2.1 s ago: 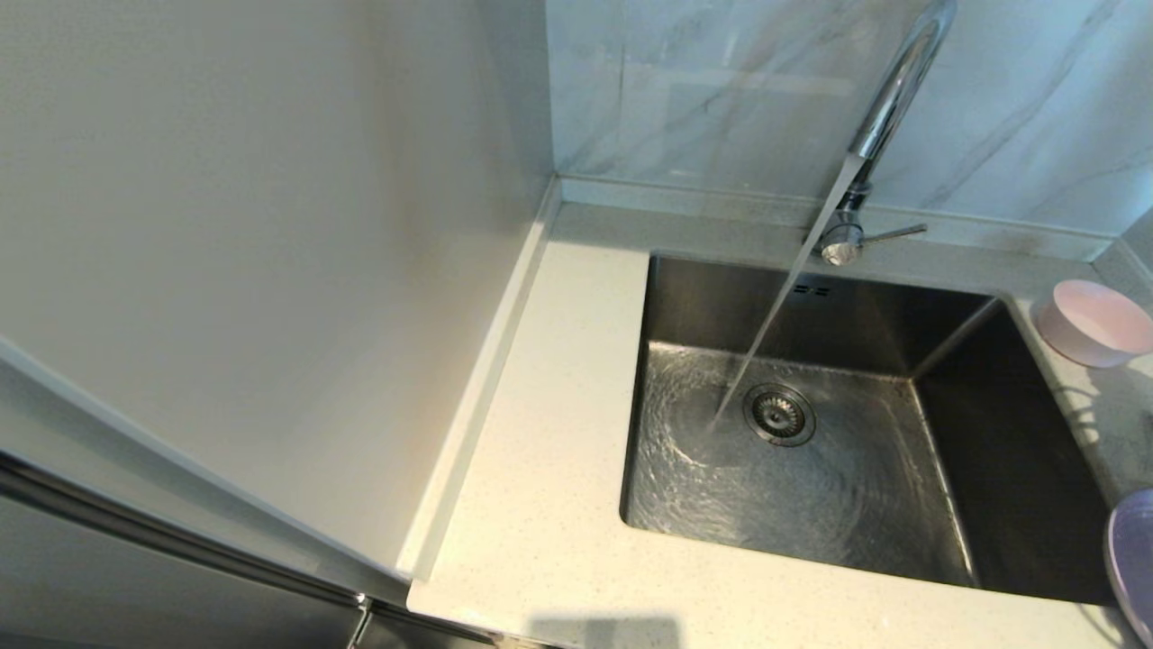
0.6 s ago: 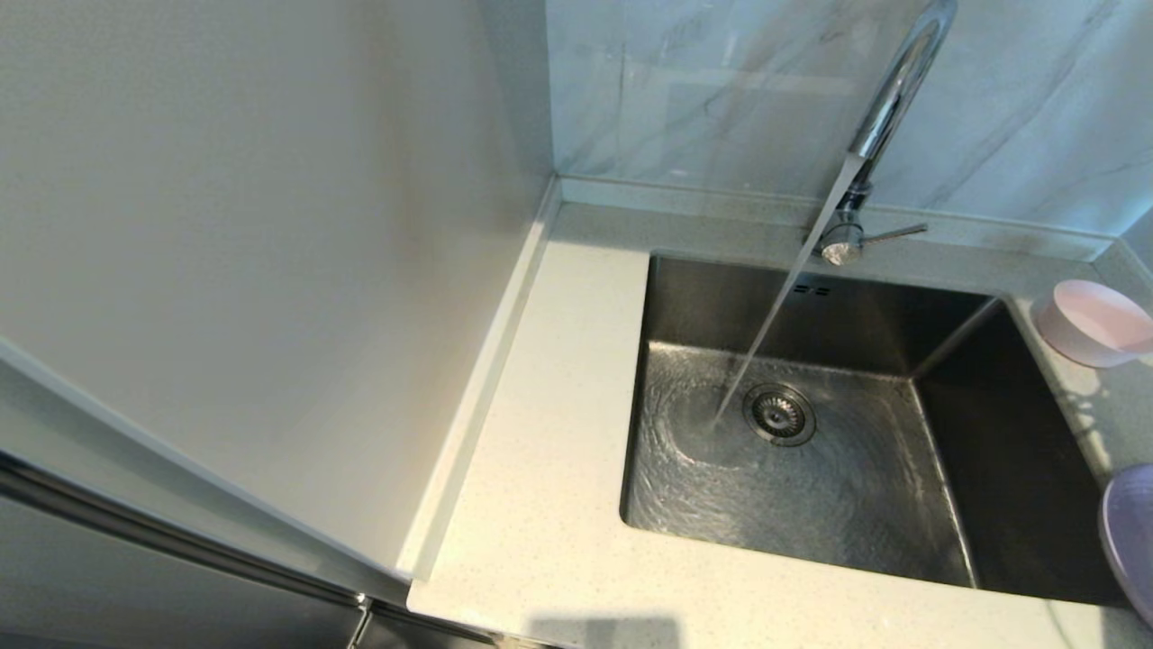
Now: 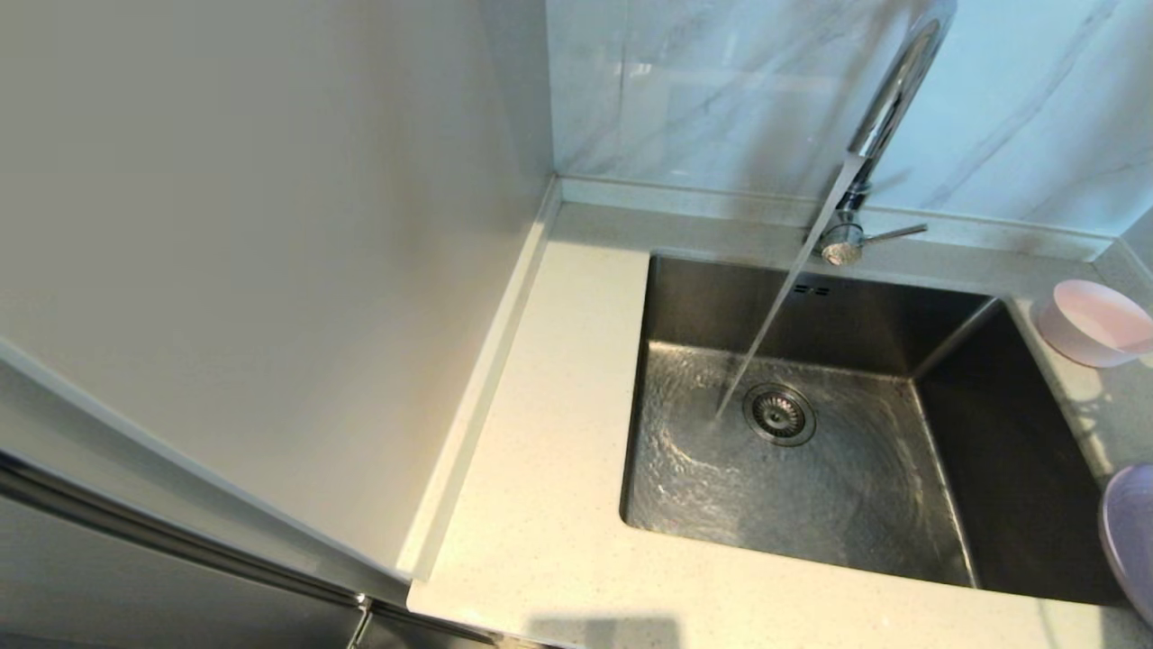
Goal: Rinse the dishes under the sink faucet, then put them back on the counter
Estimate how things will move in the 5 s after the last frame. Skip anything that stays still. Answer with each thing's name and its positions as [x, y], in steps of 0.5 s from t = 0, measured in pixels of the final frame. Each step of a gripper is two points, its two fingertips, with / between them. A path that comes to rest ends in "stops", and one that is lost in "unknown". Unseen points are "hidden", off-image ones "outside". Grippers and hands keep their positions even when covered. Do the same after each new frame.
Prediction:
metal spoon: hidden [1121, 409] [1063, 412] [757, 450] [715, 451] stops
robot's right gripper: outside outside outside outside outside outside outside [1151, 556]/[1151, 554] [1071, 554]/[1070, 552] [1052, 588]/[1052, 586] [1042, 600]/[1041, 598]

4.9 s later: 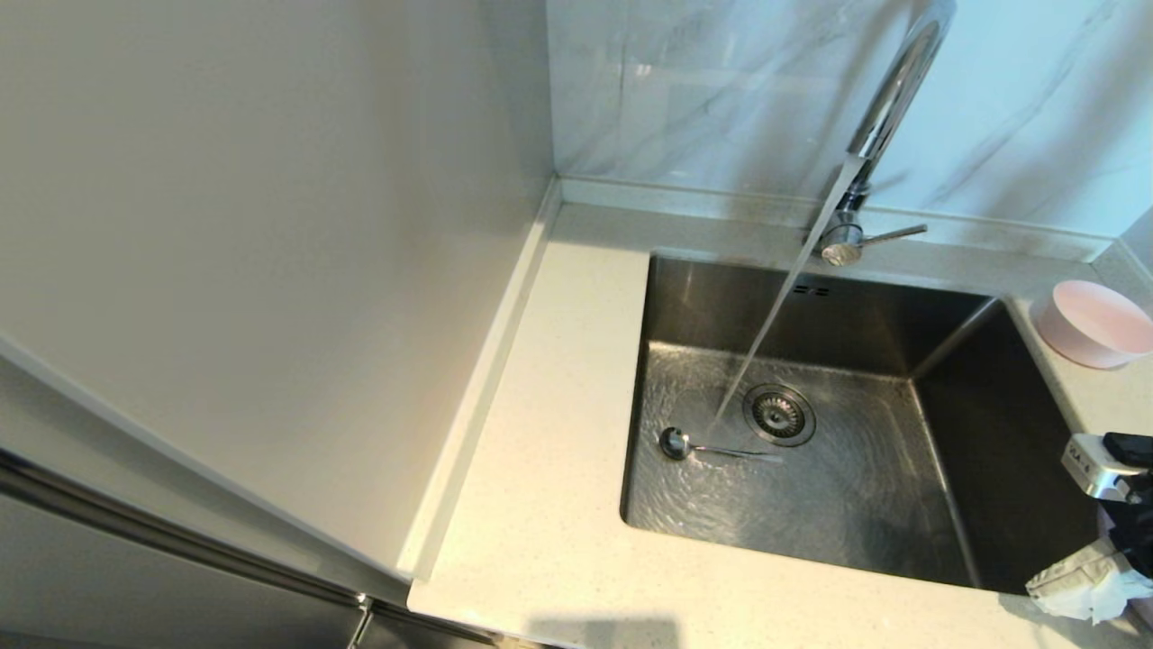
robot's right gripper: [1040, 599]/[1038, 596] [1033, 596]/[1032, 594] [997, 579]/[996, 577] [966, 532]/[966, 531] [944, 514]/[943, 513] [880, 492]/[881, 492] [837, 460]/[838, 459] [876, 433]/[876, 433] [939, 385]/[940, 385] [1020, 406]/[1021, 406] [1086, 430]/[1087, 430]

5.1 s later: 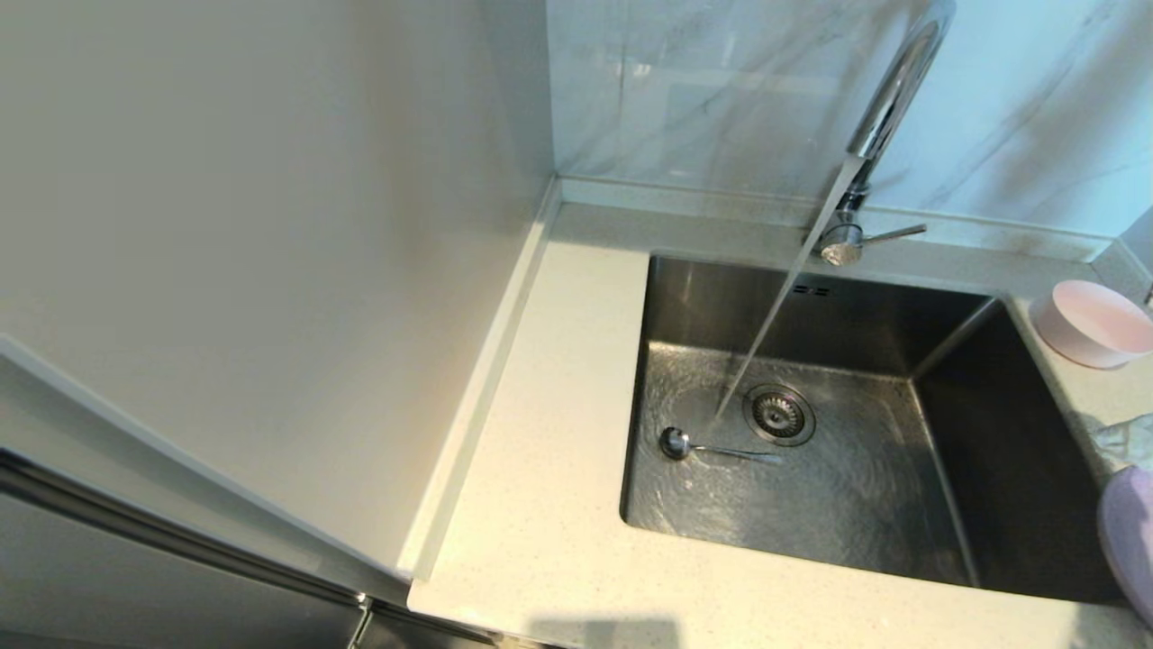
purple plate: [1139, 539] [1139, 539] [1139, 539] [1139, 539] [1139, 539] [1139, 539] [1140, 537] [1148, 522] [1133, 541] [1004, 484] [885, 377]
robot's right gripper: [1100, 441]/[1102, 440] [1126, 453]/[1128, 453] [1112, 478]/outside [1071, 467]/outside [1025, 439]/[1144, 464] [1051, 469]/outside [1081, 489]/outside [1114, 492]/[1118, 493] [1090, 518]/[1094, 518] [961, 450]/[963, 450] [889, 362]/[890, 361]

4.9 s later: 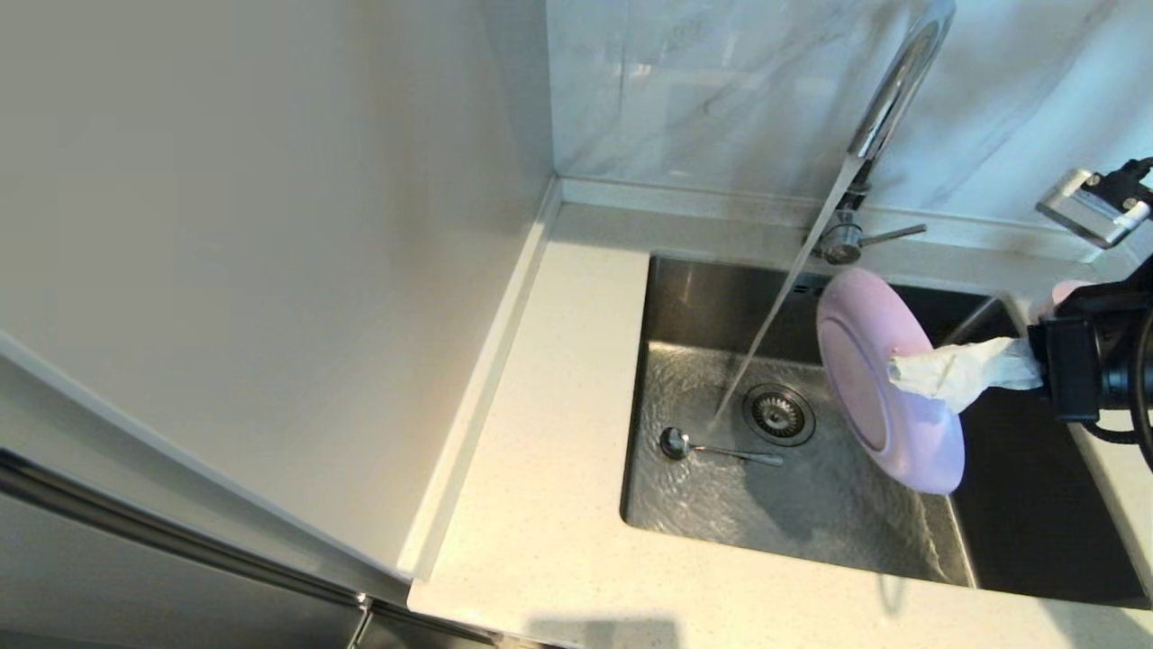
purple plate: [890, 380] [853, 358] [833, 334] [832, 319] [844, 310] [885, 307] [947, 309] [1008, 310] [1050, 347] [1091, 386] [1131, 425]
robot's right gripper: [894, 364]/[895, 364] [858, 334]/[859, 334] [828, 302]/[830, 302] [816, 284]/[818, 284] [828, 273]/[829, 274] [869, 277]/[870, 278] [958, 246]/[960, 247] [988, 313]/[990, 312] [1091, 367]/[1093, 365] [1119, 431]/[1122, 429] [1124, 475]/[1126, 474]

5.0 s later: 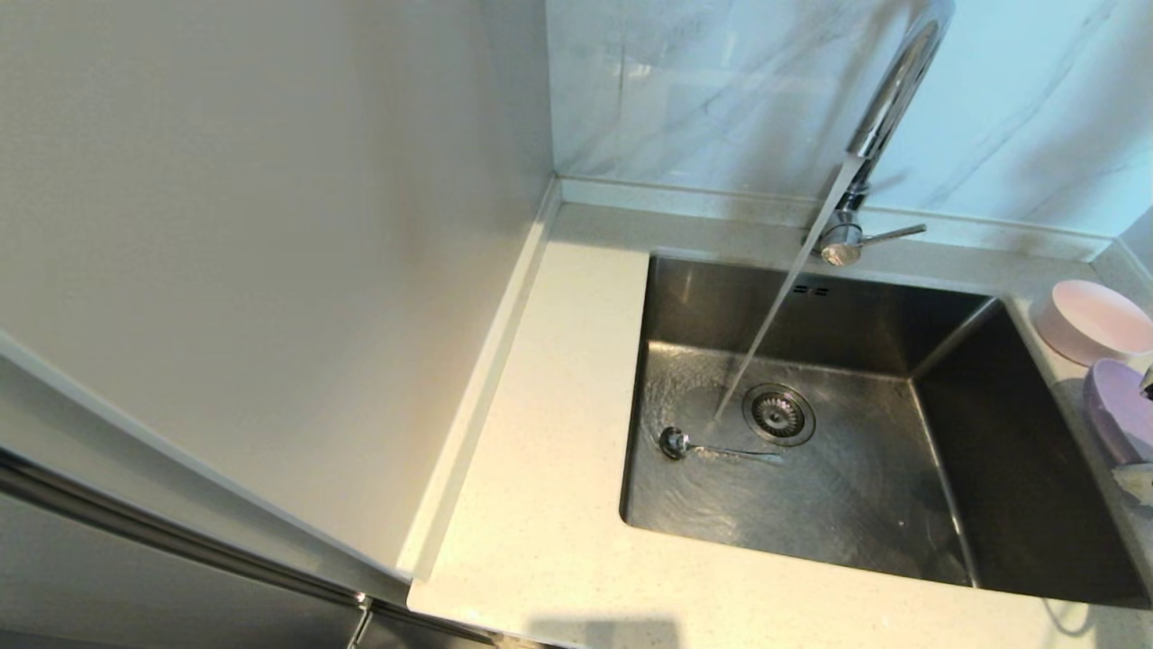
robot's right gripper: [1124, 475]/[1126, 474] [1121, 472]/[1124, 471] [1115, 478]/[1146, 462] [1097, 476]/outside [1088, 456]/outside [1077, 402]/[1133, 377] [1024, 324]/[1025, 324] [969, 327]/[971, 326] [909, 268]/[910, 268] [892, 242]/[893, 243] [892, 217]/[893, 217]

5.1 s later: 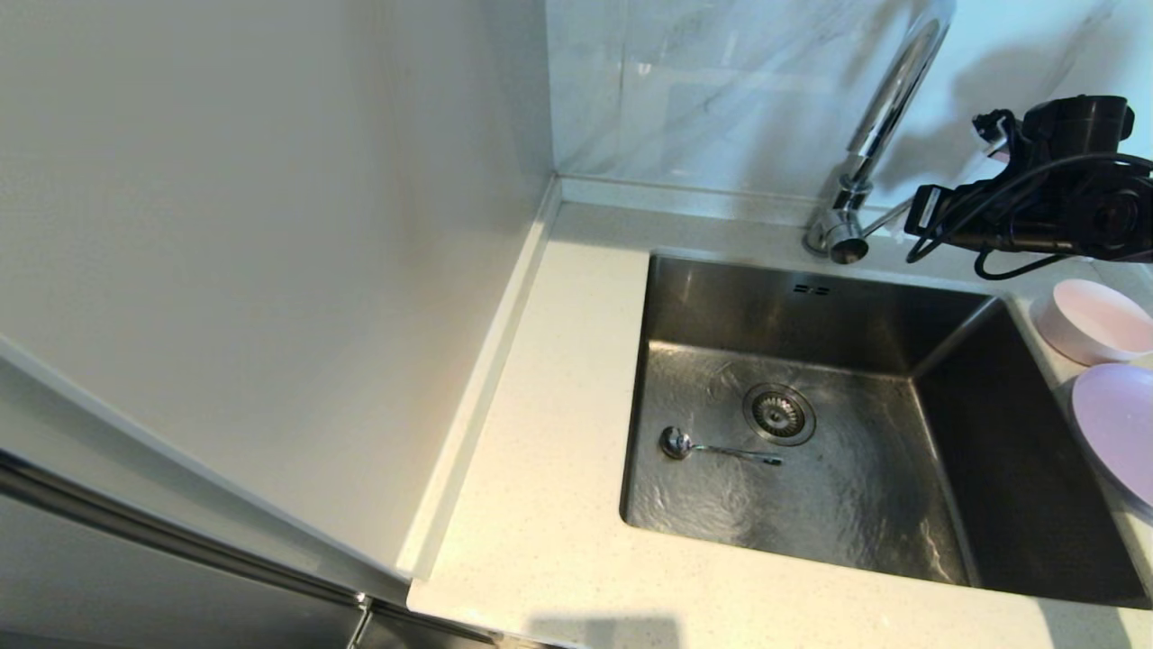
robot's right gripper: [893, 217]/[895, 218] [935, 295]/[937, 295] [925, 398]/[926, 398] [885, 455]/[886, 454] [838, 468]/[838, 467] [796, 458]/[797, 457] [776, 448]/[777, 447] [765, 431]/[769, 421] [756, 441]/[768, 404] [751, 452]/[765, 407] [741, 455]/[757, 406]

